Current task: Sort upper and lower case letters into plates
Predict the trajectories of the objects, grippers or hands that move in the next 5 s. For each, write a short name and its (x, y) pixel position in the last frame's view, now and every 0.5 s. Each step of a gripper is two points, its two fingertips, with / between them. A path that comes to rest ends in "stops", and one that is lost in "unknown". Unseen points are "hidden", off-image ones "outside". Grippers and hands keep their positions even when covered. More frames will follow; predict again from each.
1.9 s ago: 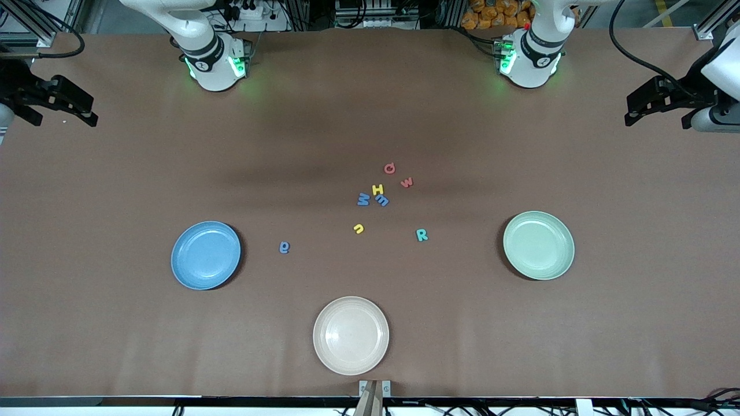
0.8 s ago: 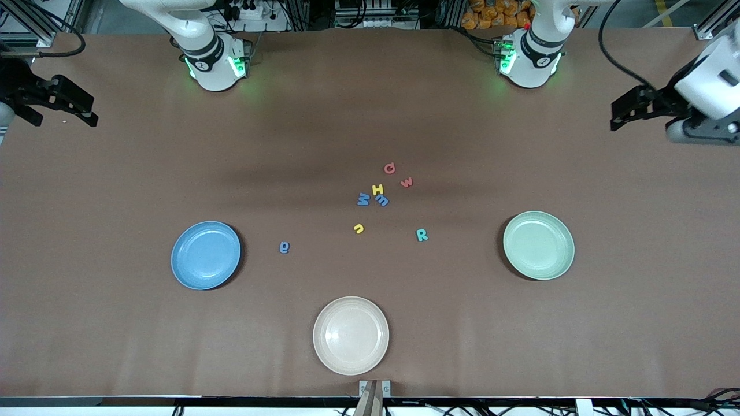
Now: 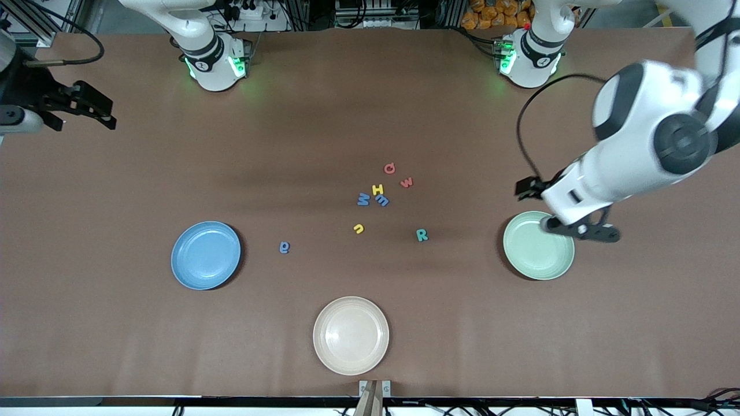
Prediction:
robot's left gripper: (521, 198)/(562, 205) (489, 211)/(527, 217) (478, 222)/(515, 227) (455, 226)/(490, 231) (429, 232)/(462, 232) (412, 238)/(443, 235) (411, 240)/(442, 237) (411, 241)/(441, 237) (407, 241)/(436, 235) (411, 242)/(434, 236) (414, 240)/(427, 236)
robot's right gripper: (67, 128)/(115, 126) (102, 147)/(148, 143) (147, 151)/(192, 148) (196, 156)/(238, 153) (213, 159)/(254, 157) (222, 159)/(262, 157) (229, 160)/(268, 159) (232, 161)/(271, 159) (232, 160)/(271, 159) (239, 154)/(278, 156) (251, 151)/(289, 154)

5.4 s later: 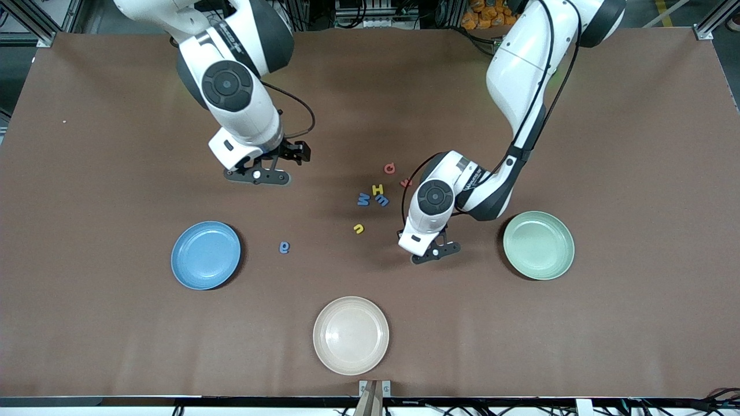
robot's left gripper: (414, 239)/(423, 236) (453, 251)/(463, 249) (526, 258)/(537, 257) (531, 249)/(541, 249) (525, 250)/(555, 249) (537, 250)/(573, 249) (545, 246)/(582, 245) (552, 237)/(591, 236) (553, 233)/(593, 233) stops
robot's right gripper: (261, 158)/(298, 161) (281, 160)/(317, 164) (331, 167)/(364, 168) (374, 187)/(403, 176) (388, 188)/(412, 173) (392, 184)/(417, 170) stops

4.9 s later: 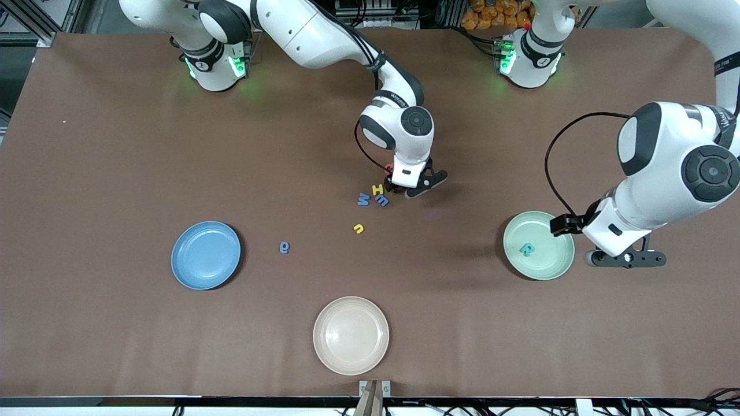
robot's left gripper: (556, 233)/(596, 233) (557, 233)/(597, 233) (551, 230)/(591, 231) (545, 229)/(585, 230) (532, 225)/(572, 228) (488, 209)/(527, 212) (421, 171)/(456, 173) (390, 152)/(421, 158) (381, 150)/(410, 158) (380, 153)/(406, 161) (378, 164)/(403, 172)
robot's right gripper: (394, 189)/(418, 175) (395, 189)/(416, 177) (400, 188)/(410, 182) (382, 206)/(394, 201) (324, 228)/(337, 226) (258, 249)/(273, 247) (230, 264)/(244, 263) (196, 274)/(219, 269) (221, 274)/(254, 265) (254, 267)/(285, 258) (255, 267)/(287, 258)

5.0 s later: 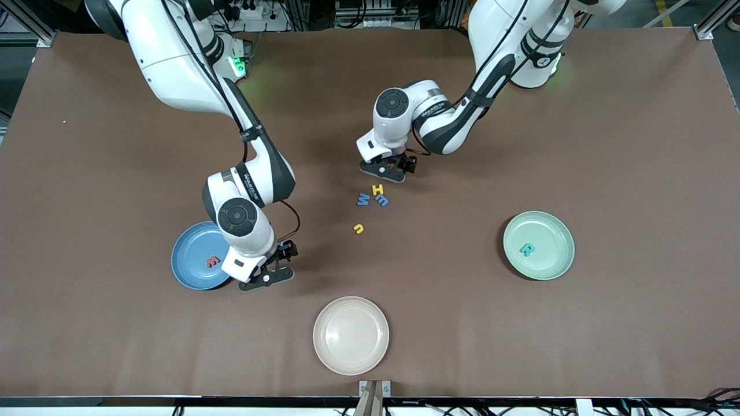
robot's left gripper: (378, 164)/(403, 172) (377, 164)/(400, 171) (376, 161)/(397, 167) (378, 163)/(398, 169) (379, 164)/(398, 170) (381, 166)/(398, 171) (382, 169)/(397, 174) (387, 177)/(397, 180) (413, 207)/(425, 209) (486, 243)/(499, 246) (535, 252)/(547, 255)
robot's right gripper: (255, 267)/(287, 258) (251, 268)/(283, 260) (251, 268)/(283, 260) (252, 268)/(284, 260) (252, 268)/(284, 259) (255, 268)/(287, 259) (269, 251)/(302, 242) (301, 213)/(334, 203) (296, 193)/(330, 181) (296, 174)/(332, 160) (306, 184)/(338, 166)

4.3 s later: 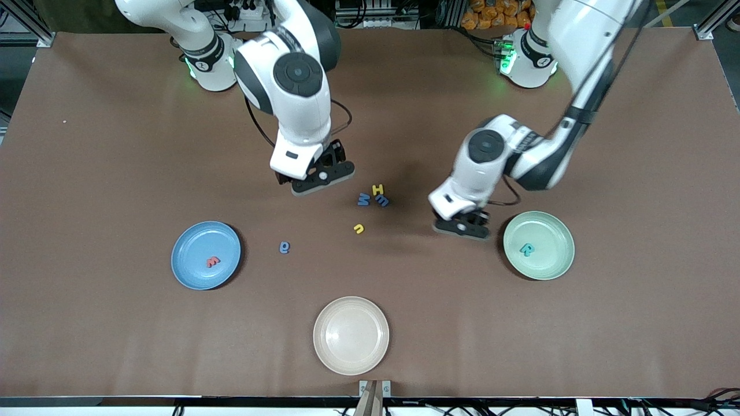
robot's left gripper: (450, 229)/(462, 231) (530, 252)/(543, 256) (534, 251)/(548, 255) (536, 248)/(571, 256) (547, 243)/(586, 251) (566, 229)/(609, 235) stops
robot's right gripper: (294, 182)/(329, 169) (299, 175)/(333, 159) (329, 207)/(357, 189) (360, 211)/(383, 192) (371, 211)/(393, 193) (368, 212)/(390, 194) (371, 208)/(392, 191) stops

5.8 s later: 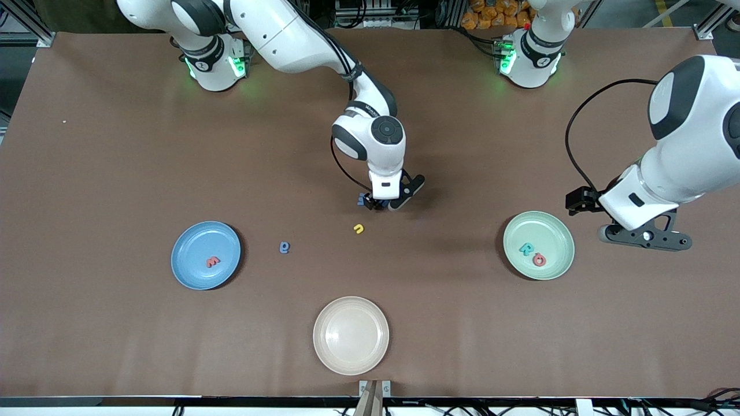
robot's left gripper: (572, 213)/(617, 218) (572, 211)/(616, 217) (572, 211)/(616, 217) (571, 211)/(616, 217) (571, 211)/(616, 217) (570, 211)/(614, 217) (569, 211)/(614, 217) (567, 210)/(611, 216) (565, 210)/(610, 216) (565, 210)/(610, 216) (525, 201)/(568, 210)
robot's right gripper: (374, 206)/(390, 190) (381, 203)/(386, 197) (379, 208)/(385, 202) (332, 230)/(340, 224) (227, 262)/(237, 260) (182, 261)/(195, 260) (172, 262)/(206, 260) (225, 254)/(258, 253) (268, 248)/(299, 248) (260, 253)/(291, 255) (242, 261)/(272, 265)

